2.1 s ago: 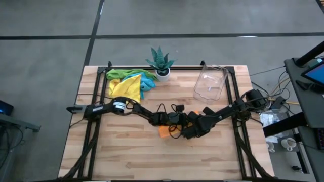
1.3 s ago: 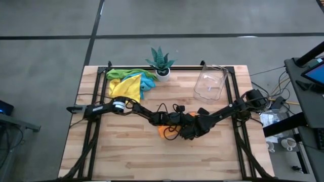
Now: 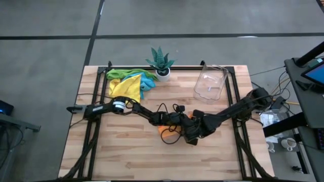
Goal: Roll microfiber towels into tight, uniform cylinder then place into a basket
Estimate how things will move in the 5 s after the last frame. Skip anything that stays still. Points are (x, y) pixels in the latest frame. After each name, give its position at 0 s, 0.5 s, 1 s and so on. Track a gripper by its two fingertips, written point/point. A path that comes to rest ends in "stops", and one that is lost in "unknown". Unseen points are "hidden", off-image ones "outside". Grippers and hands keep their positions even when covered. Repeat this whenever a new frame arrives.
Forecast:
robot's right gripper: (189, 130)/(190, 124) (204, 118)/(207, 114) (209, 116)/(209, 116) (201, 114)/(201, 114) (196, 115)/(196, 115) (196, 119)/(196, 119) (203, 115)/(203, 115) (205, 118)/(205, 118) (198, 121)/(198, 121) (194, 123)/(194, 123) (192, 122)/(192, 122)

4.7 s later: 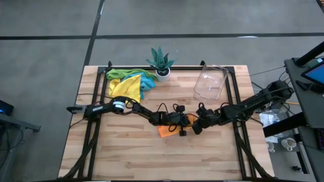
orange microfiber towel: (179, 125) (176, 124) (174, 124) (174, 124) stops
robot's left gripper: (193, 121)/(193, 121) (191, 121)/(191, 121) (189, 122)/(189, 122) (187, 121)/(187, 121) (180, 122)/(180, 122) (184, 121)/(184, 121) (187, 118)/(187, 118) (188, 120)/(188, 120) (187, 121)/(187, 121) (185, 120)/(185, 120) (182, 116)/(182, 116)
robot's right gripper: (194, 123)/(194, 123) (192, 121)/(192, 121) (189, 118)/(189, 118) (189, 118)/(189, 118) (188, 118)/(188, 118) (188, 119)/(188, 119) (188, 119)/(188, 119) (187, 120)/(187, 120) (186, 123)/(186, 123) (186, 125)/(186, 125) (186, 128)/(186, 128)

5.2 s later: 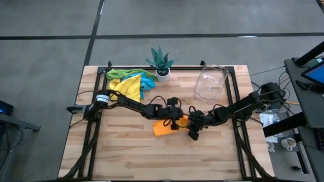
robot's left gripper: (184, 114)/(184, 114) (186, 115)/(186, 115) (188, 120)/(188, 120) (188, 116)/(188, 116) (188, 118)/(188, 118) stops
robot's right gripper: (187, 128)/(187, 128) (186, 125)/(186, 125) (186, 125)/(186, 125) (186, 125)/(186, 125) (186, 125)/(186, 125) (186, 125)/(186, 125) (186, 125)/(186, 125) (192, 117)/(192, 117) (191, 120)/(191, 120) (191, 122)/(191, 122) (193, 125)/(193, 125)

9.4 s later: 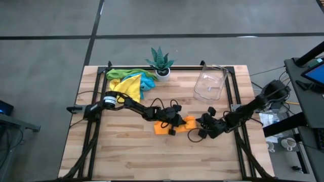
orange microfiber towel: (176, 125) (176, 125) (176, 125) (176, 125) (176, 125) (176, 125) (176, 125) (175, 125) (177, 126) (180, 124) (182, 123)
robot's left gripper: (186, 123)/(186, 123) (186, 123)/(186, 123) (186, 123)/(186, 123) (186, 123)/(186, 123) (186, 123)/(186, 123) (186, 123)/(186, 123) (186, 123)/(186, 123) (185, 122)/(185, 122) (187, 124)/(187, 124) (193, 125)/(193, 125) (193, 123)/(193, 123)
robot's right gripper: (196, 120)/(196, 120) (193, 127)/(193, 127) (195, 133)/(195, 132) (197, 126)/(197, 126) (197, 125)/(200, 123) (194, 122)/(197, 121) (191, 125)/(193, 123) (190, 126)/(191, 125) (195, 125)/(195, 125) (198, 122)/(198, 122) (198, 122)/(199, 122)

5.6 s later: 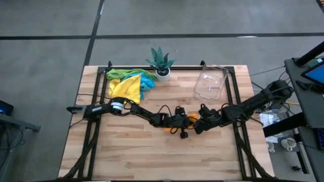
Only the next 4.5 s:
robot's left gripper: (192, 123)/(192, 123) (192, 122)/(192, 122) (191, 120)/(191, 120) (188, 119)/(188, 119) (183, 117)/(183, 117) (187, 120)/(187, 120) (186, 119)/(186, 119) (188, 119)/(188, 119) (189, 120)/(189, 120) (191, 120)/(191, 120)

